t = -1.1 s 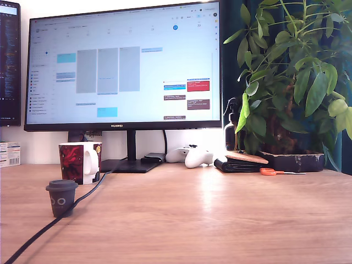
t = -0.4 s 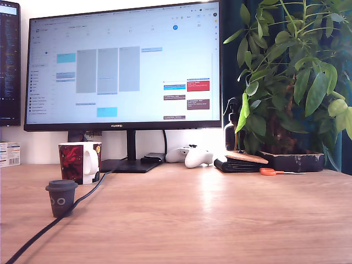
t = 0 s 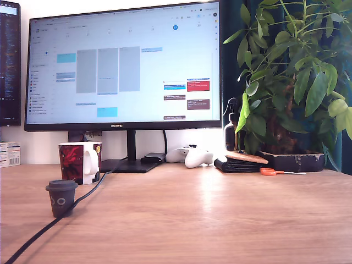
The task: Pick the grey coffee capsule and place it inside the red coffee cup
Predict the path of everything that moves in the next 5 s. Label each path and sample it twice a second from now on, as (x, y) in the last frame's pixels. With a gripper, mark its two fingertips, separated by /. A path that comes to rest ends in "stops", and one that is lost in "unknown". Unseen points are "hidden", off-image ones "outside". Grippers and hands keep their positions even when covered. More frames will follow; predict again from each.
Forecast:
grey coffee capsule: (62, 198) (62, 198) (62, 198) (62, 198) (62, 198) (69, 150) (76, 101) (82, 120) (77, 134) (74, 139) hidden
gripper: (6, 120)/(9, 117) (23, 171)/(43, 161) (27, 189)/(61, 181) (48, 194)/(80, 188) (62, 193)/(77, 190) (84, 139)/(97, 136) (76, 83)/(88, 80) (83, 122)/(94, 119) (75, 136)/(87, 133) (73, 140)/(85, 137) (71, 137)/(90, 131)

